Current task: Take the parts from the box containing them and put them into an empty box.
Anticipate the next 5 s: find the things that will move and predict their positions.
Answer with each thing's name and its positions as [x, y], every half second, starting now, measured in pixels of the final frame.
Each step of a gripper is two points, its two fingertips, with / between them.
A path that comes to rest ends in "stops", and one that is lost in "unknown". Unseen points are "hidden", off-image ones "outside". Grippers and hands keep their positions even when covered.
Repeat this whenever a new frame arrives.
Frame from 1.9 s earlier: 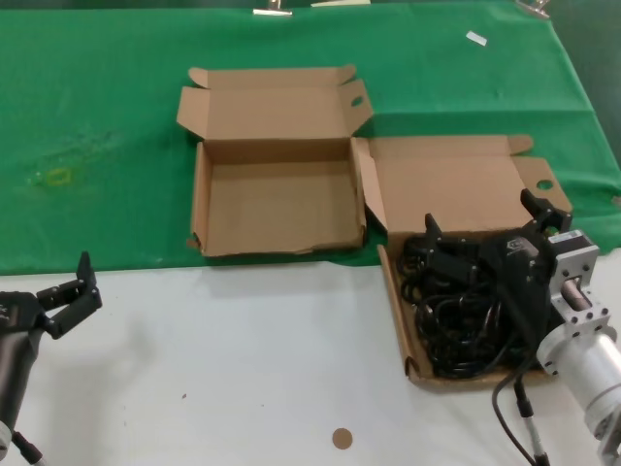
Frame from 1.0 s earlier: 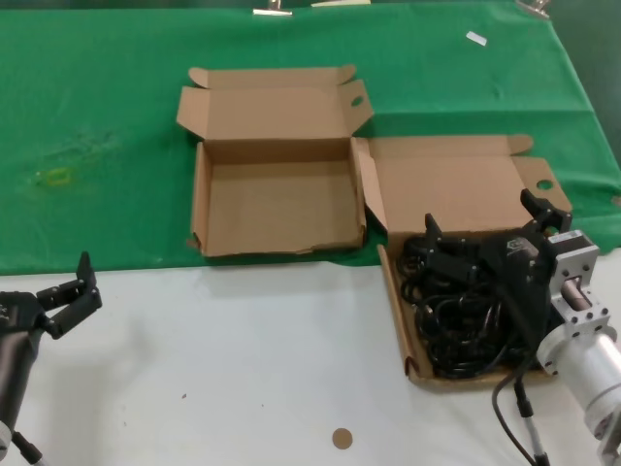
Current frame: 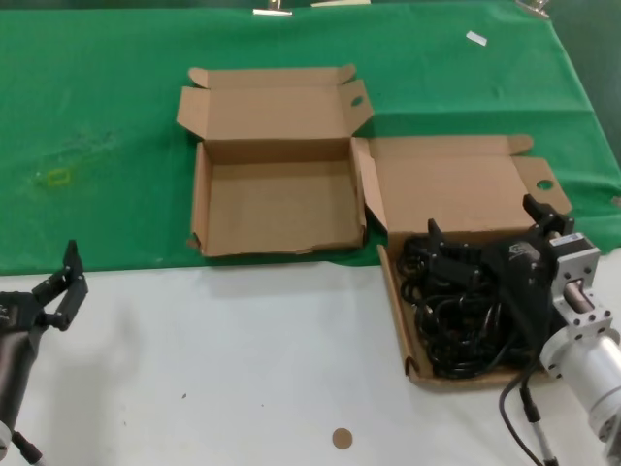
bundled black power cord: [479, 305] [479, 305] [479, 305] [479, 305] [479, 305] [479, 305] [479, 305] [481, 303] [481, 293] [480, 289] [460, 250]
robot's left gripper: outside/[77, 247] [15, 245]/[58, 242] [30, 242]/[44, 241] stops
robot's right gripper: [436, 226]/[527, 202] [459, 228]/[548, 187] [480, 245]/[552, 177] [498, 283]/[546, 196] [527, 323]/[550, 226] [531, 339]/[539, 241] [517, 330]/[518, 242] [506, 326]/[505, 265] [502, 306]/[501, 276] [501, 300]/[500, 285] [490, 261]/[489, 246]

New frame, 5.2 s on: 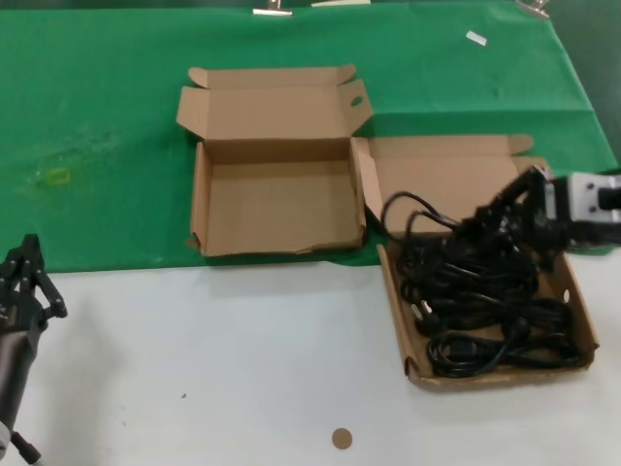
bundled black power cord: [450, 231] [384, 190] [305, 175] [278, 159] [272, 199] stops
robot's left gripper: [34, 241]/[41, 241] [34, 241]/[41, 241] [34, 241]/[41, 241] [34, 241]/[41, 241] [34, 241]/[41, 241] [34, 241]/[41, 241] [25, 242]/[49, 241] [4, 248]/[67, 244] outside/[81, 249] outside/[88, 253] outside/[88, 253]
robot's right gripper: [473, 239]/[472, 224] [407, 195]/[406, 180] [329, 180]/[328, 166] [300, 165]/[299, 151] [300, 164]/[299, 144] [296, 174]/[295, 131] [271, 198]/[284, 127] [269, 207]/[310, 128] [300, 206]/[365, 140] [362, 208]/[443, 164] [431, 219]/[522, 195]

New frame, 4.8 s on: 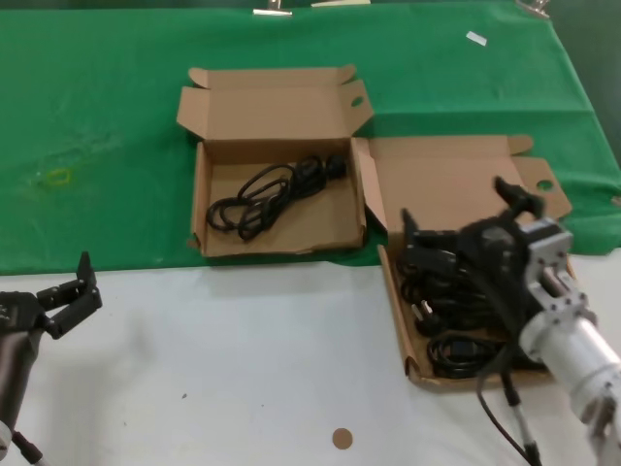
robot's right gripper: [409, 215]/[498, 185] [433, 220]/[525, 196] stops

